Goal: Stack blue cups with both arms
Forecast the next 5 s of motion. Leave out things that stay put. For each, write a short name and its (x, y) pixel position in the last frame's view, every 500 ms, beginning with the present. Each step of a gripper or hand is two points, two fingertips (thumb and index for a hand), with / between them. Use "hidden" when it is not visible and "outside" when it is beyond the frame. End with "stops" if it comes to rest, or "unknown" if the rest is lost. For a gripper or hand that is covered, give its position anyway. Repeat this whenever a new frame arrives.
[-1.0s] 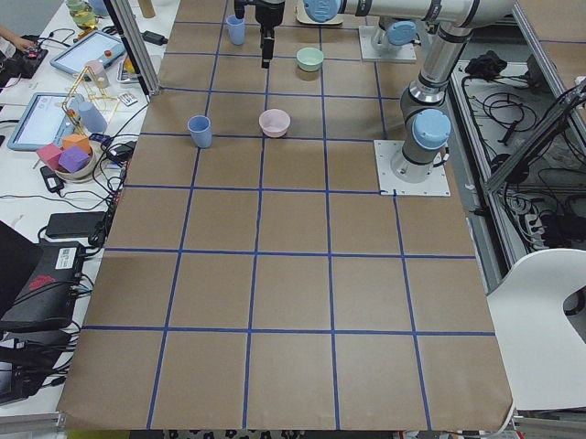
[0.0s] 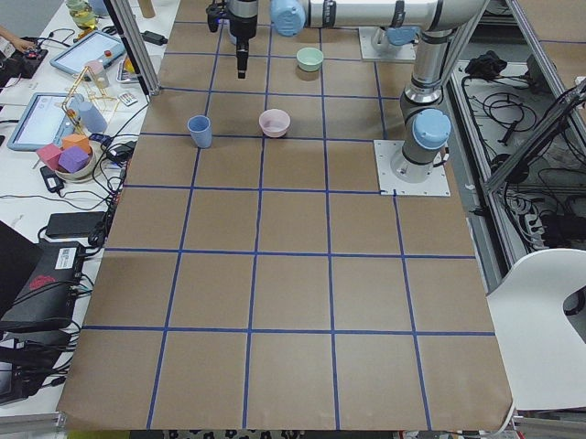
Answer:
blue cup: (200, 132) (200, 132) (200, 132) (202, 131) (221, 100) (237, 79) (244, 79) stops
right gripper: (241, 78)/(243, 72) (217, 102)/(219, 96) (194, 125)/(196, 120) (200, 126)/(201, 121) (220, 93)/(221, 88) (234, 71)/(235, 66) (239, 70)/(240, 65) (250, 64)/(251, 59) (266, 54)/(266, 50) (275, 56)/(275, 52) (279, 67)/(279, 61)
human hand: (33, 44)/(30, 50) (36, 37)/(36, 42) (38, 30)/(41, 33) (37, 38)/(37, 41) stops

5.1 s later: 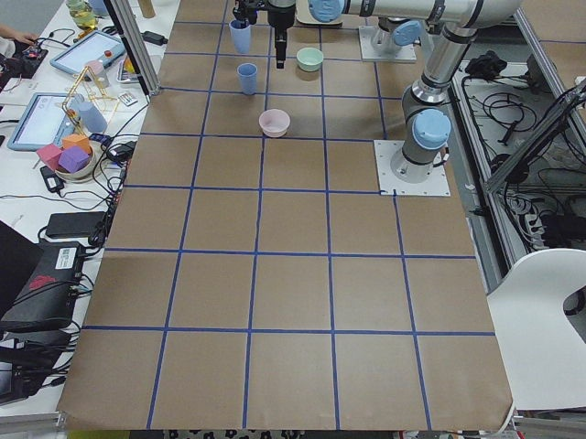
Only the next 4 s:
blue cup: (241, 36) (245, 48) (245, 57) (246, 66) stops
left gripper: (241, 27)/(244, 24) (244, 38)/(247, 35) (242, 44)/(246, 40) (240, 50)/(246, 45) (238, 40)/(248, 30) outside outside outside outside

